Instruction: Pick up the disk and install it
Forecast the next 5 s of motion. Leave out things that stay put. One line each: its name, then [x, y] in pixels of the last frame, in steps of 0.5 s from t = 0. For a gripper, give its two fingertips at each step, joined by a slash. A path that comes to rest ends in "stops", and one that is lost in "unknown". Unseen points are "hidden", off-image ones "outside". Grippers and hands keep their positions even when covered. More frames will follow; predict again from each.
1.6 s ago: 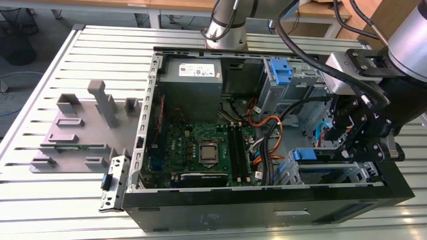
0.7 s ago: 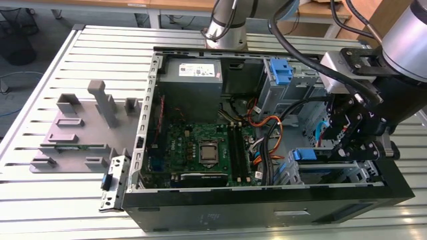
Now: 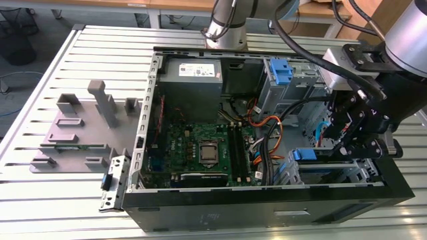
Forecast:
gripper: [329, 137]/[336, 154] [330, 136]/[337, 153] [331, 135]/[338, 152] [332, 134]/[339, 151] [333, 133]/[340, 150] [333, 133]/[340, 150] [333, 132]/[340, 150] [333, 132]/[340, 149] [333, 132]/[340, 149] [336, 131]/[343, 148] [337, 130]/[344, 147]

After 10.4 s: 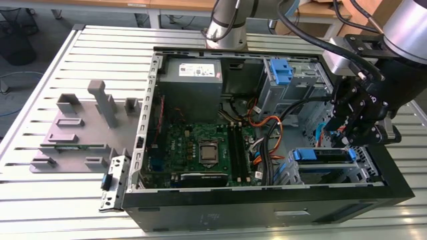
gripper: [331, 129]/[338, 145] [332, 131]/[338, 146] [332, 131]/[339, 147] [332, 132]/[338, 147] [332, 132]/[338, 147] [333, 134]/[337, 145] [334, 138]/[336, 141] stops

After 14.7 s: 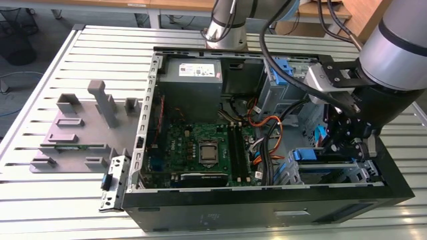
gripper: [328, 147]/[329, 150] [327, 147]/[329, 151] [327, 148]/[328, 151] [327, 148]/[328, 151] [326, 146]/[329, 153] [328, 145]/[330, 152] [330, 142]/[333, 149] [332, 140]/[335, 147] [332, 139]/[336, 146] [328, 139]/[331, 146] [322, 138]/[325, 145]

